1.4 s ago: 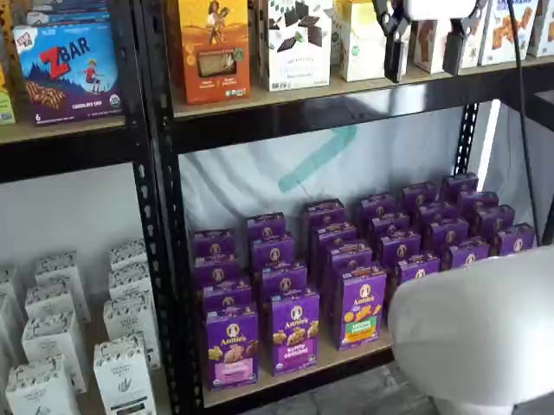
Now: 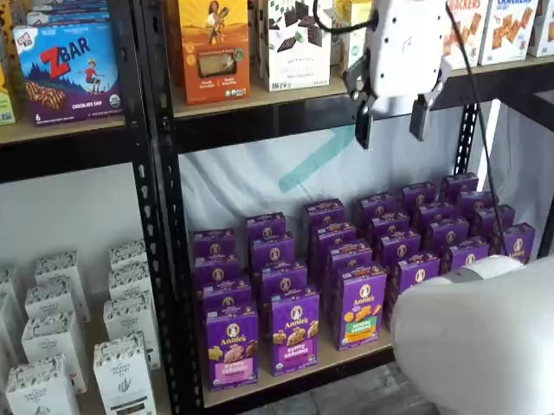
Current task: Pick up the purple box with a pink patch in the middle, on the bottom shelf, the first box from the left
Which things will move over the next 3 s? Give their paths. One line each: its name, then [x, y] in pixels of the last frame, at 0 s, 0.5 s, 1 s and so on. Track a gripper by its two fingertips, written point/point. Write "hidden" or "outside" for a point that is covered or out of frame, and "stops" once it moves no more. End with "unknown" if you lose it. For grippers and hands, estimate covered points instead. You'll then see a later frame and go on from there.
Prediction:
white gripper with black fingers: [364, 148]/[420, 140] [355, 191]/[407, 184] [346, 233]/[394, 227] [326, 277]/[371, 269] [310, 302]/[355, 293] [295, 316]/[338, 306] [280, 327]/[322, 316]

